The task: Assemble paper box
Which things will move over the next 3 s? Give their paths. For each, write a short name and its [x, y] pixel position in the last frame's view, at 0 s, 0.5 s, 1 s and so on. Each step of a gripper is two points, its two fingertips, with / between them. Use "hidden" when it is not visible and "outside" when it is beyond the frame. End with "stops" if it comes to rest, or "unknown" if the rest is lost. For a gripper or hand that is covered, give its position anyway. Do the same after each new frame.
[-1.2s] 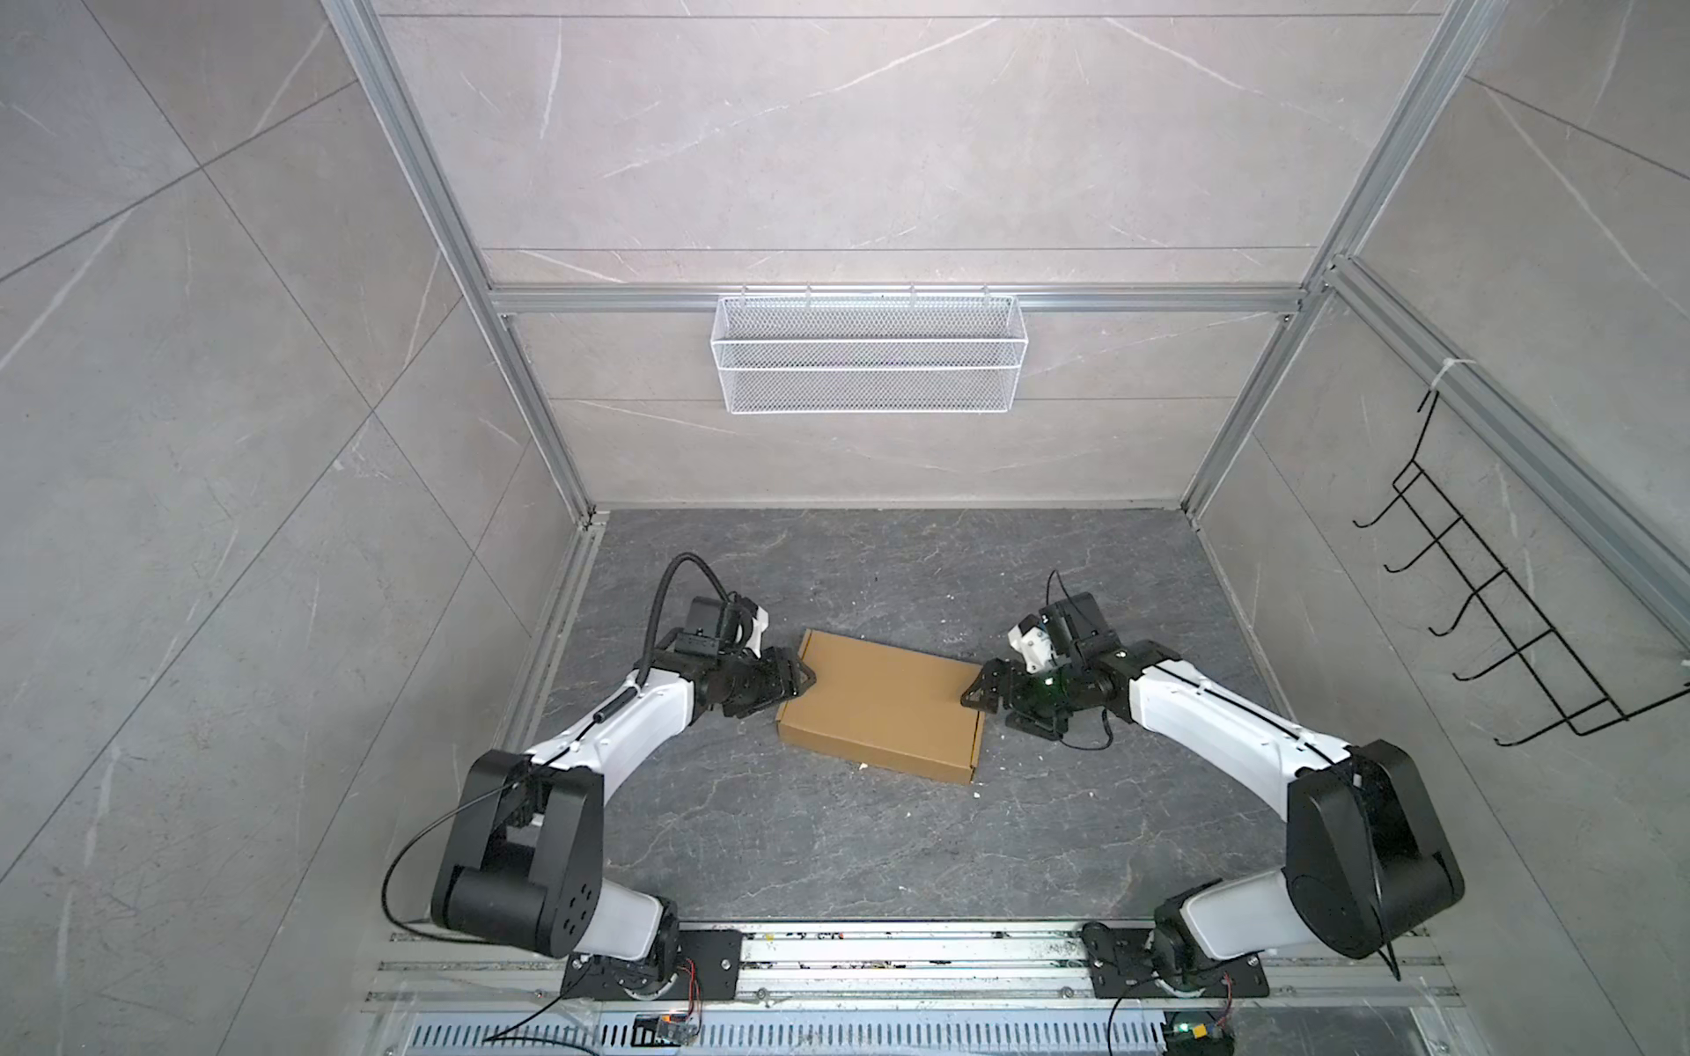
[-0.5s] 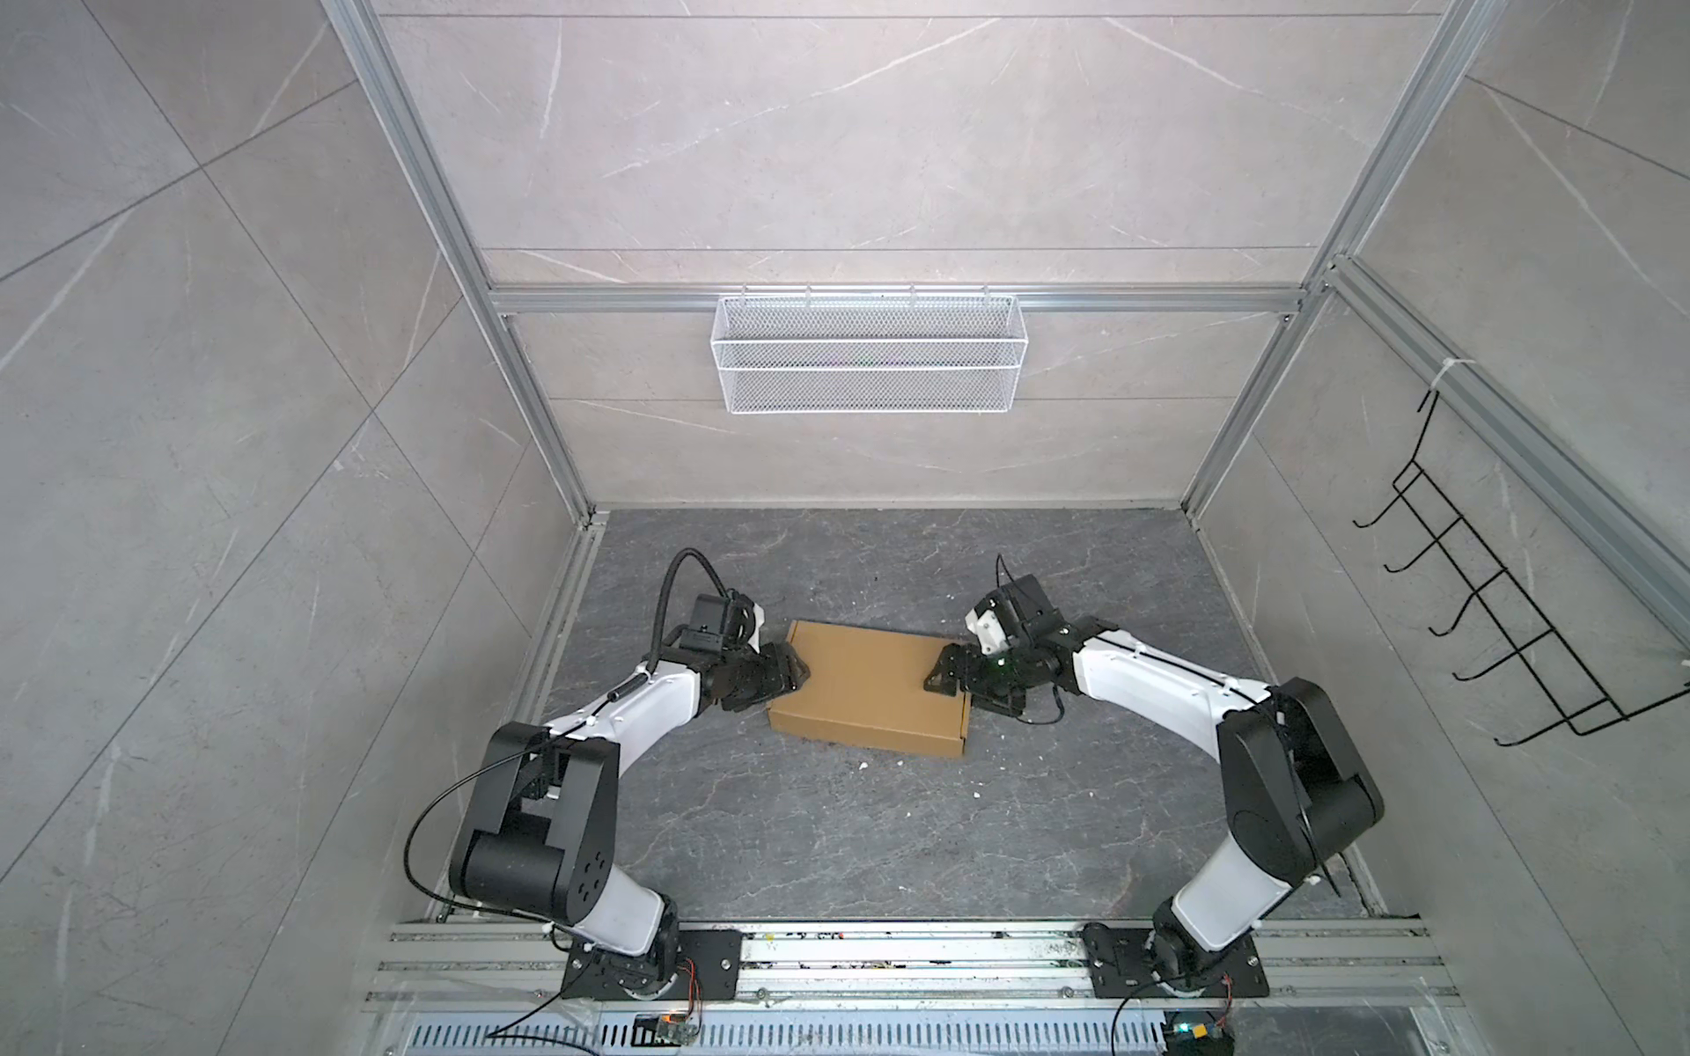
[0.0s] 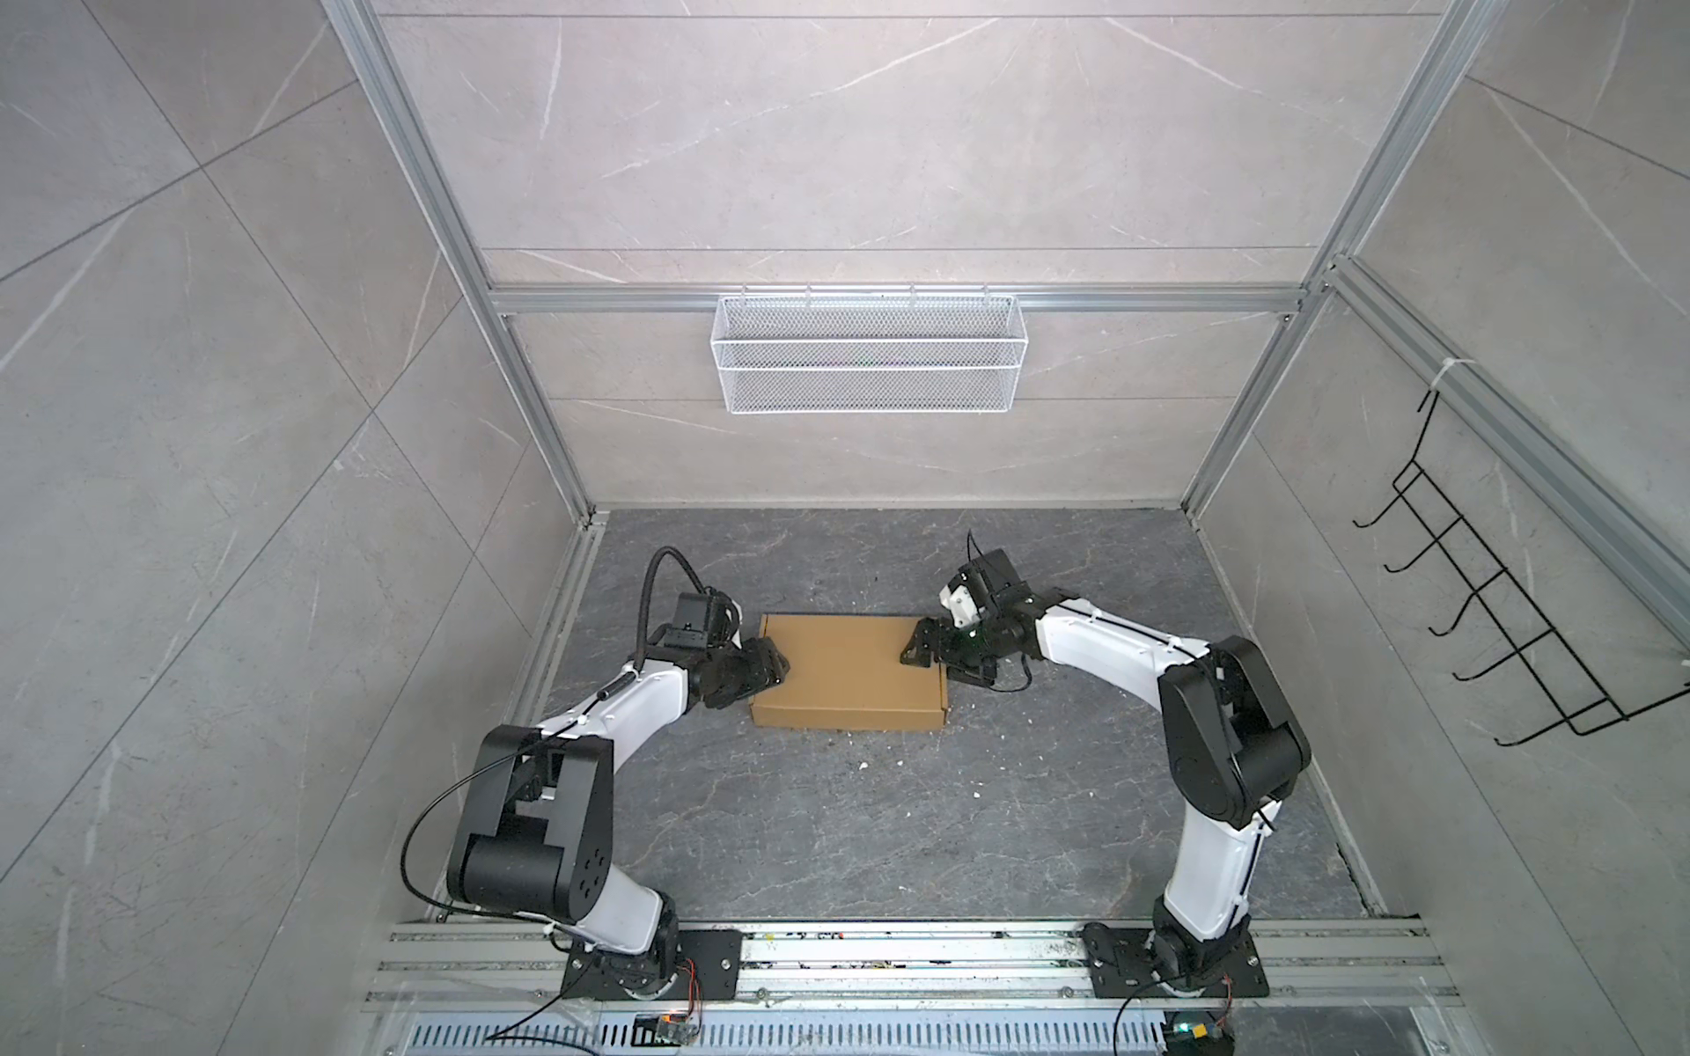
robot's left gripper: [754, 681]/[788, 666] [717, 667]/[754, 649] [669, 665]/[719, 662] [657, 679]/[710, 679] [643, 664]/[695, 660] stops
robot's right gripper: [901, 659]/[943, 674] [925, 640]/[973, 656] [1056, 612]/[1126, 618] [1064, 658]/[1131, 658] stops

